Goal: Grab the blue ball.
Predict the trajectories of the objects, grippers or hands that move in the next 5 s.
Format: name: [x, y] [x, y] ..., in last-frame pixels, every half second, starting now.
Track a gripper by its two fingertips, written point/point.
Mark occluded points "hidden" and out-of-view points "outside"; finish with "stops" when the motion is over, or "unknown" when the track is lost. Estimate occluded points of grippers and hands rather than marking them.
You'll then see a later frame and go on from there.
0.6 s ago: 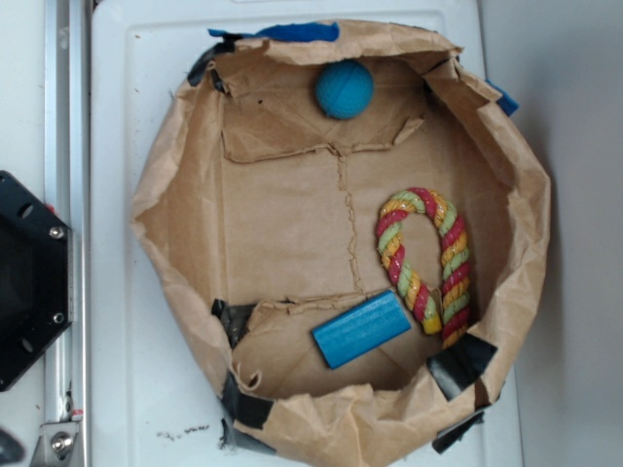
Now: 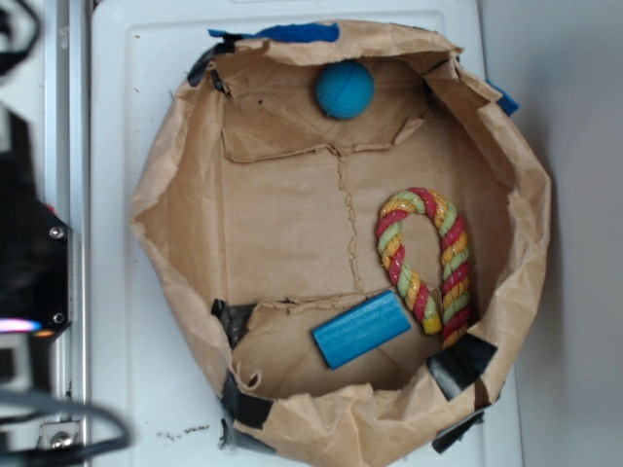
robot's right gripper: [20, 200]/[20, 365] [278, 119]/[310, 253] [307, 148]/[392, 254] [295, 162]/[394, 259] [305, 173]/[418, 222] [263, 140]/[361, 176] [264, 138]/[363, 173] [288, 135]/[382, 170] [317, 143]/[404, 172] [305, 153]/[391, 177] [283, 156]/[369, 181]

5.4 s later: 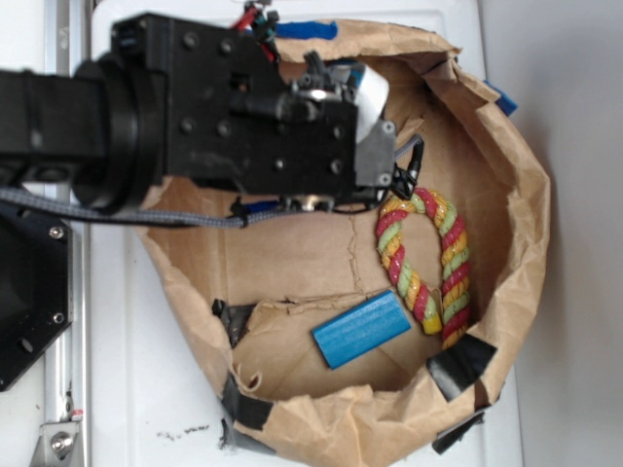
robot's right gripper: [276, 154]/[361, 179] [288, 138]/[372, 160] [278, 130]/[361, 151] [281, 114]/[366, 133] [287, 111]/[372, 126] [294, 112]/[377, 125] [303, 112]/[386, 124] [315, 108]/[398, 118] [323, 109]/[402, 118] [338, 112]/[392, 117] [346, 112]/[386, 116]

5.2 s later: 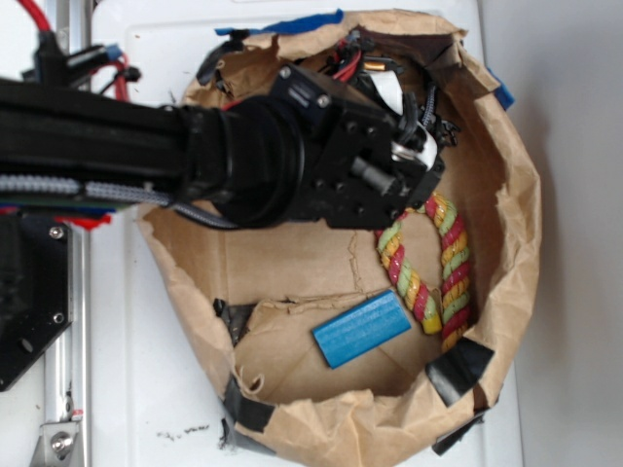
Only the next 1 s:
robot's right gripper: [346, 112]/[384, 115] [345, 141]/[378, 151] [287, 215]/[314, 246]

